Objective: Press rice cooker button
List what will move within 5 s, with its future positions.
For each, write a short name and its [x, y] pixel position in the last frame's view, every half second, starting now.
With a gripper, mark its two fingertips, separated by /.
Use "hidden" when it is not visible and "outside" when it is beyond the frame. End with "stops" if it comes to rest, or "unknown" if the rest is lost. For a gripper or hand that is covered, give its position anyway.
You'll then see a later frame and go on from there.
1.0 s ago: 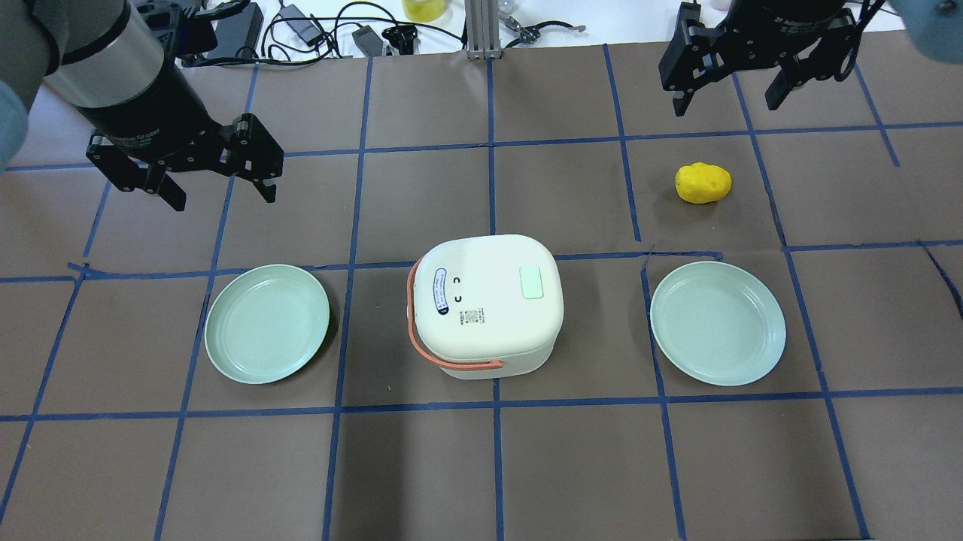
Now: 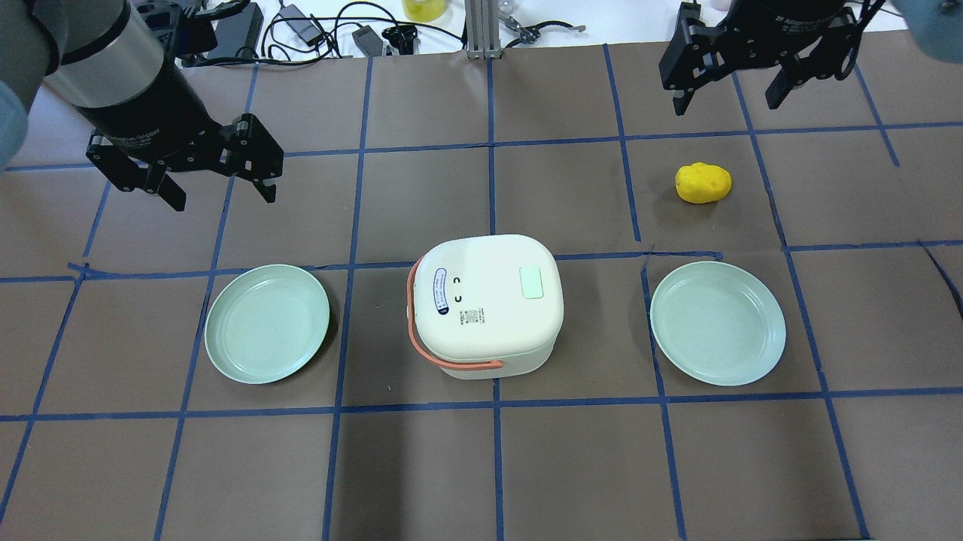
robot's right gripper: [682, 107]/[768, 102] [682, 106]/[768, 101] [680, 109]/[766, 103] [656, 127]/[719, 123] [628, 179]/[631, 179] [581, 234]/[581, 234] [540, 272]/[540, 272] [534, 288]/[534, 288] stops

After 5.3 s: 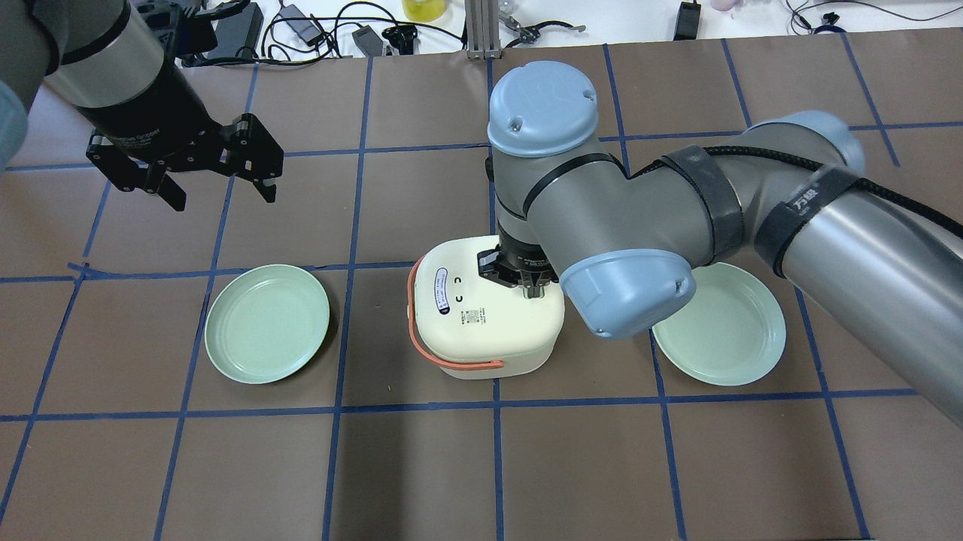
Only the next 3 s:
white rice cooker lid: [487, 296] [489, 296] [481, 291] [411, 270] stops
robot's right gripper: [534, 290]/[534, 290] [534, 289]/[535, 289] [521, 247]/[566, 242] [575, 153]/[654, 144] [622, 109]/[706, 106] [629, 110]/[714, 108] [630, 111]/[715, 109]

